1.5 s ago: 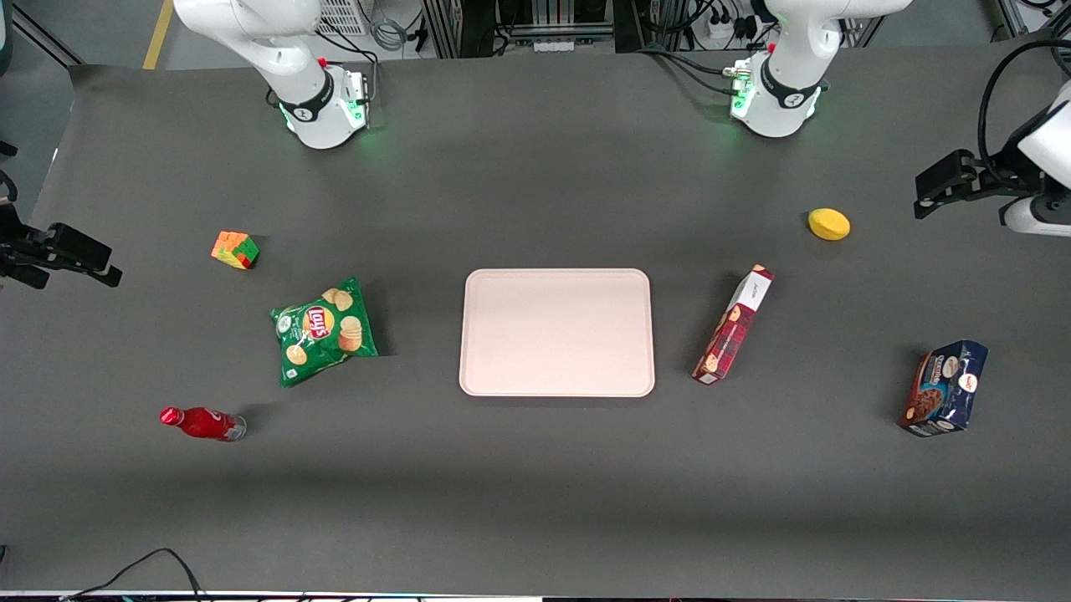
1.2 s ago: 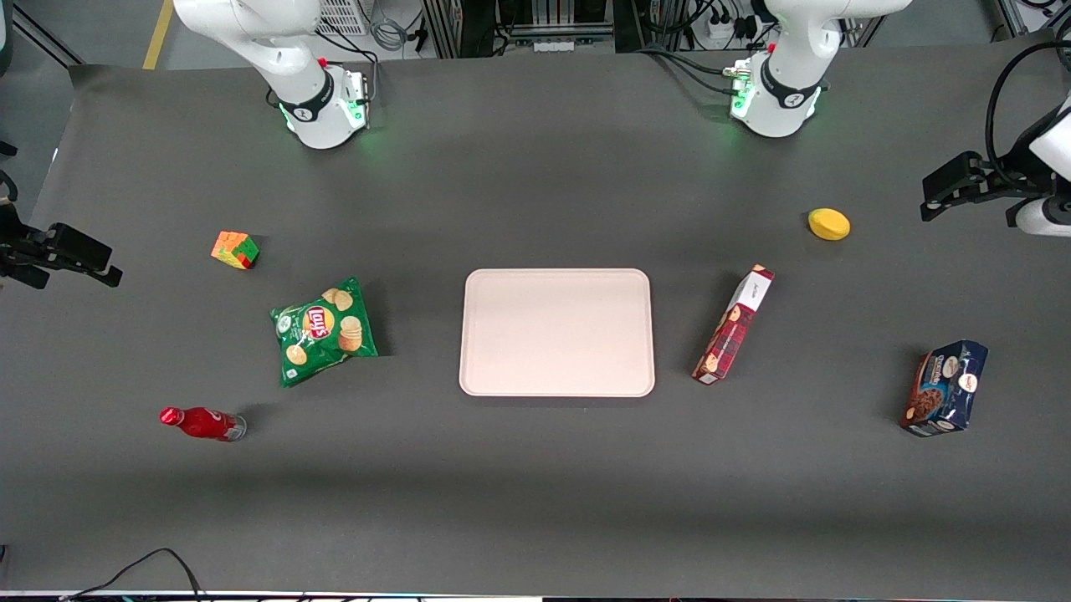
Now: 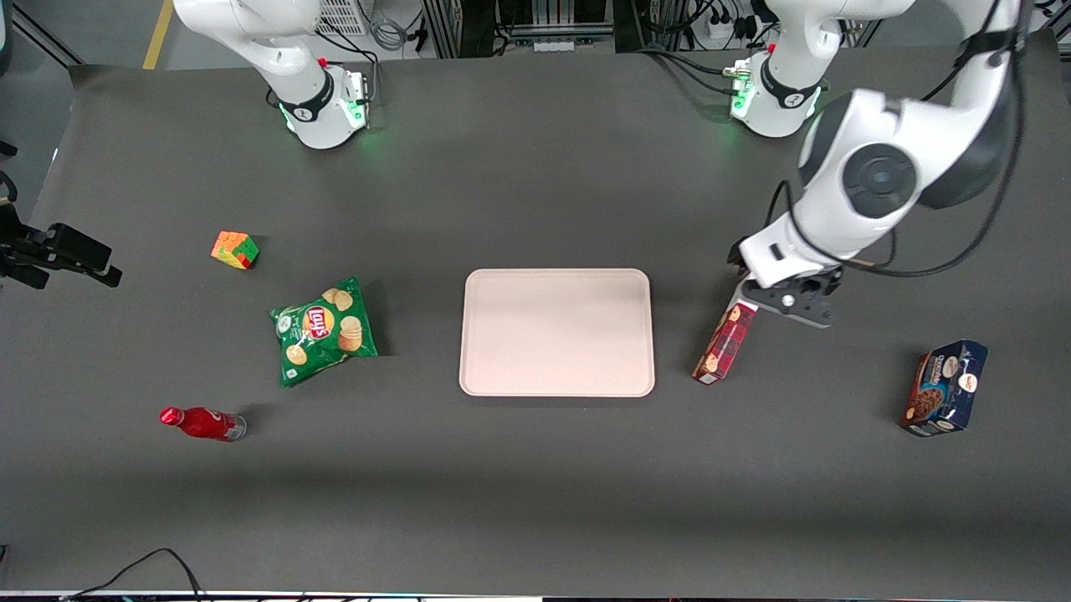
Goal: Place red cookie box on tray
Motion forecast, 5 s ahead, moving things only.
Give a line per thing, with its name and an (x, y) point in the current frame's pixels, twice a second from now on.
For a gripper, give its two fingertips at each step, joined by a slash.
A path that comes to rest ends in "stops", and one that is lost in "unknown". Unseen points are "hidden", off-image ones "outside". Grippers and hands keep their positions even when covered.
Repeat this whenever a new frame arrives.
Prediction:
red cookie box: (733, 324) (733, 324) (733, 324) (736, 324) (742, 322) (757, 310) (692, 290) (648, 293) (624, 309) (620, 314) (623, 319)
gripper: (742, 271)/(796, 288) (716, 300)/(761, 320) (717, 314)/(759, 334) (722, 325)/(746, 336) (730, 325)/(742, 330) (751, 313)/(766, 318) (695, 296)/(711, 298) (626, 303)/(641, 302) (615, 312)/(628, 312) stops

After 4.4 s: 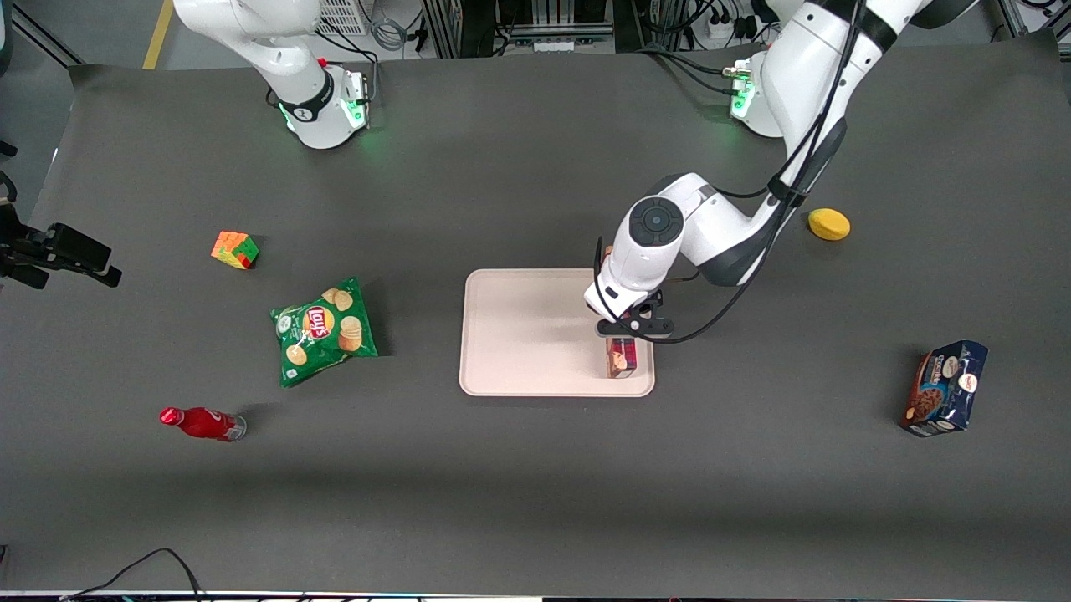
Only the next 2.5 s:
gripper: (609, 315)/(622, 315) (612, 320)/(625, 319) (605, 323)/(641, 321) (627, 330)/(676, 326) (736, 314)/(799, 318) (897, 247)/(972, 245)

